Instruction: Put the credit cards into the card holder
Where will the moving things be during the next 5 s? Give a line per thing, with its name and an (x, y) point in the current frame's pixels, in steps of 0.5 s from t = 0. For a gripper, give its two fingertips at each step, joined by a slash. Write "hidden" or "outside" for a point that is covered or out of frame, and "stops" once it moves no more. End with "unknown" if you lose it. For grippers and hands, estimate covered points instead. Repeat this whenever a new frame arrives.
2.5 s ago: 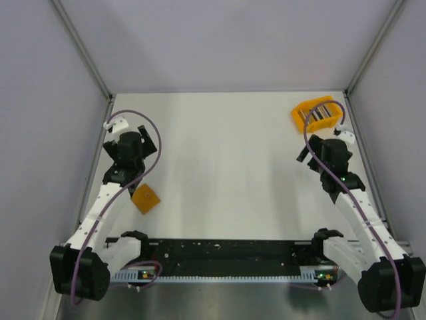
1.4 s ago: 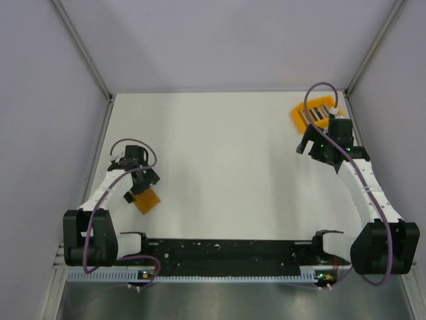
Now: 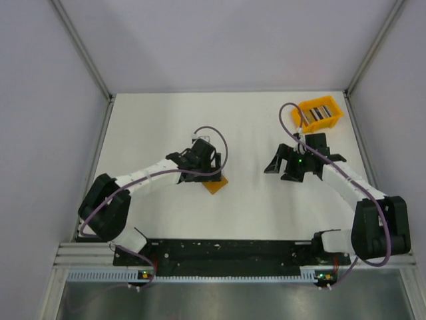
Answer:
orange leather card holder: (214, 179) (214, 179) (213, 180) (211, 181) (212, 181) (212, 185) (214, 188) (215, 188) stops
robot's left gripper: (198, 178)/(219, 177) (186, 187)/(202, 182) (197, 190)/(208, 187) (201, 186)/(209, 185) (190, 184)/(201, 183) (199, 181)/(208, 180) (204, 183)/(216, 184) (195, 186)/(210, 186) (198, 189)/(213, 189) (202, 189)/(213, 190) (207, 189)/(211, 190)
robot's right gripper: (265, 172)/(280, 178) (232, 175)/(241, 177) (225, 180)/(230, 181) (222, 196)/(223, 196) (220, 179)/(224, 180) (217, 188)/(219, 189) (224, 200)/(228, 201) (219, 175)/(222, 175) (225, 193)/(228, 193) (224, 187)/(228, 187) (221, 186)/(225, 185)

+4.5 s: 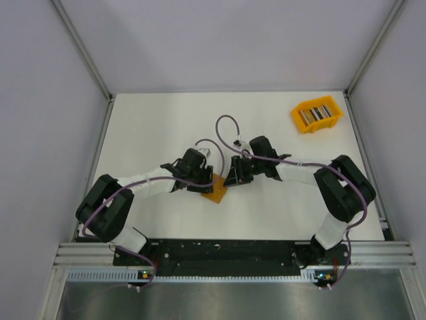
orange leather card holder: (216, 189) (218, 188) (219, 189) (218, 190) (219, 190) (220, 190) (223, 189) (223, 189) (223, 190) (224, 192) (223, 194)
robot's left gripper: (203, 189)/(212, 190) (207, 189)/(211, 190) (208, 186)/(211, 186) (207, 183)/(218, 186) (211, 183)/(211, 183) (212, 184)/(212, 184) (207, 189)/(221, 191) (210, 189)/(211, 190) stops
robot's right gripper: (224, 185)/(227, 185) (222, 186)/(225, 186) (223, 190)/(226, 190) (221, 191)/(225, 192) (221, 191)/(224, 192) (223, 190)/(227, 190) (225, 190)/(229, 190) (225, 190)/(229, 190) (225, 190)/(229, 191) (225, 195)/(229, 195) (224, 197)/(224, 197)

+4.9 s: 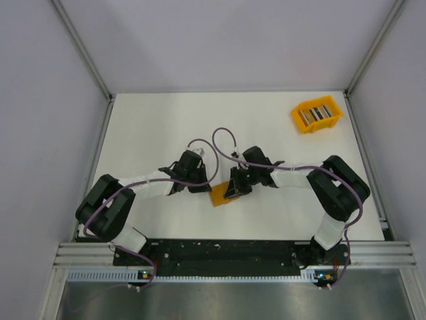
orange leather card holder: (224, 193) (221, 195) (221, 195) (221, 195) (220, 195) (220, 195) (221, 196) (224, 201) (226, 205) stops
robot's left gripper: (211, 190)/(211, 190) (209, 188)/(209, 188) (209, 188)/(209, 188) (208, 188)/(208, 188) (197, 190)/(207, 188) (197, 189)/(207, 187) (201, 190)/(210, 189) (204, 191)/(212, 190) (210, 189)/(217, 188) (219, 195)/(225, 195) (226, 207)/(229, 206)
robot's right gripper: (224, 197)/(225, 197) (220, 199)/(220, 199) (215, 199)/(215, 199) (223, 213)/(224, 210) (222, 196)/(225, 194) (216, 191)/(219, 190) (221, 204)/(223, 204) (227, 212)/(229, 211) (228, 215)/(230, 213) (229, 219)/(231, 217) (232, 221)/(233, 220)

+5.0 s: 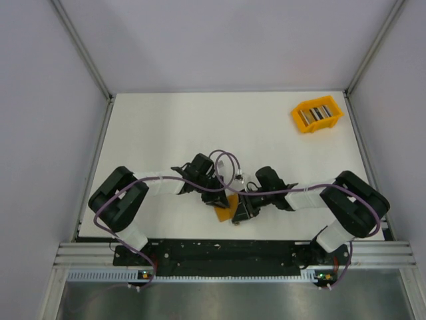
orange leather card holder: (228, 207) (228, 207) (226, 201) (218, 194) (224, 190) stops
yellow plastic bin with cards: (317, 114) (317, 114) (317, 114) (317, 114) (317, 114) (317, 114) (317, 114) (316, 115) (316, 126) (305, 145) (296, 155)
white credit card: (306, 118) (306, 118) (306, 118) (306, 118) (306, 118) hidden (306, 118) (306, 119) (308, 133) (298, 152) (287, 160)
robot's left gripper: (226, 206)/(229, 206) (226, 205)/(229, 204) (222, 198)/(224, 198) (212, 195)/(215, 194) (205, 186)/(212, 185) (198, 178)/(216, 176) (197, 181)/(215, 180) (197, 182)/(215, 180) (197, 182)/(215, 180) (195, 186)/(213, 185) (195, 186)/(213, 185)
robot's right gripper: (232, 221)/(233, 220) (232, 222)/(232, 222) (234, 211)/(235, 211) (230, 191)/(232, 191) (238, 172)/(243, 171) (274, 126)/(288, 129) (297, 108)/(313, 112) (298, 113)/(315, 117) (292, 130)/(308, 133) (283, 147)/(299, 150) (256, 158)/(272, 162)

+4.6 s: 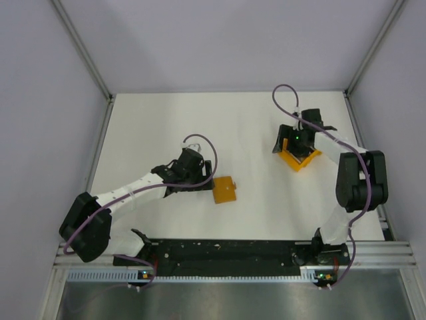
yellow plastic bin with cards: (302, 151) (294, 156) (286, 162) (282, 165) stops
white credit card: (294, 157) (284, 161) (275, 166) (271, 168) (271, 168) (271, 169) stops
robot's right gripper: (273, 152)/(290, 155) (252, 158)/(268, 163) (251, 152)/(268, 154) (259, 153)/(276, 153) (255, 164)/(270, 164) (255, 167)/(268, 167) stops

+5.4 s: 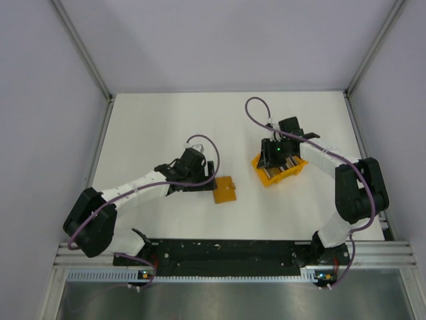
white credit card: (267, 171) (264, 171) (263, 171) (262, 170) (262, 169) (263, 170) (263, 169) (262, 168) (262, 166) (259, 169) (247, 178)
robot's left gripper: (198, 188)/(216, 186) (198, 187)/(216, 186) (200, 188)/(217, 187) (200, 189)/(218, 187) (200, 189)/(218, 187) (201, 189)/(218, 187) (201, 189)/(218, 187) (201, 188)/(218, 187) (200, 187)/(218, 185) (190, 186)/(208, 183) (175, 185)/(193, 178)
robot's right gripper: (258, 168)/(263, 167) (257, 167)/(261, 167) (258, 167)/(259, 167) (263, 165)/(263, 165) (261, 166)/(262, 166) (260, 168)/(261, 168) (262, 170)/(262, 170) (265, 167)/(265, 167) (268, 152)/(268, 152) (256, 152)/(256, 152) (241, 172)/(241, 172)

